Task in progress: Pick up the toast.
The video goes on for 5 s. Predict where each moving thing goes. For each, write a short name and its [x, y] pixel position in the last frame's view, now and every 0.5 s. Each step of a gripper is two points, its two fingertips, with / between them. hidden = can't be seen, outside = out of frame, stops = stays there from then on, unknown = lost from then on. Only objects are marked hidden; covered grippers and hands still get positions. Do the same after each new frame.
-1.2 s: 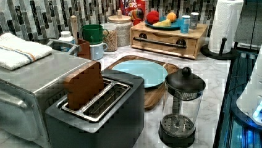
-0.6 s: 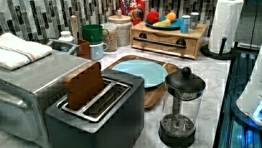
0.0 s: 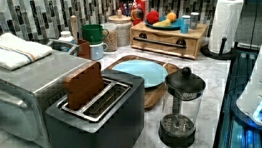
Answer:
brown toast slice: [84, 87] [84, 87] [84, 87] [84, 87] [84, 87] [84, 87] [85, 87] [87, 87] [86, 81] [84, 73] [91, 64]
black gripper with blue fingers: [123, 12]/[129, 12] [111, 21]/[118, 23] [100, 33]/[121, 33] [87, 44]/[120, 44] [75, 47]/[105, 51] [69, 50]/[97, 54] [77, 65]/[100, 70] [89, 83]/[105, 88] [91, 80]/[103, 84] [91, 72]/[101, 75] [98, 62]/[105, 65]

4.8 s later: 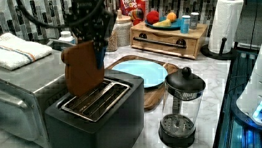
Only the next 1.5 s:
brown toast slice: [83, 68] [102, 57] [121, 46] [139, 34]
black gripper with blue fingers: [92, 67]/[99, 69] [108, 56]/[115, 58] [124, 45]/[131, 47] [140, 34]/[146, 36]

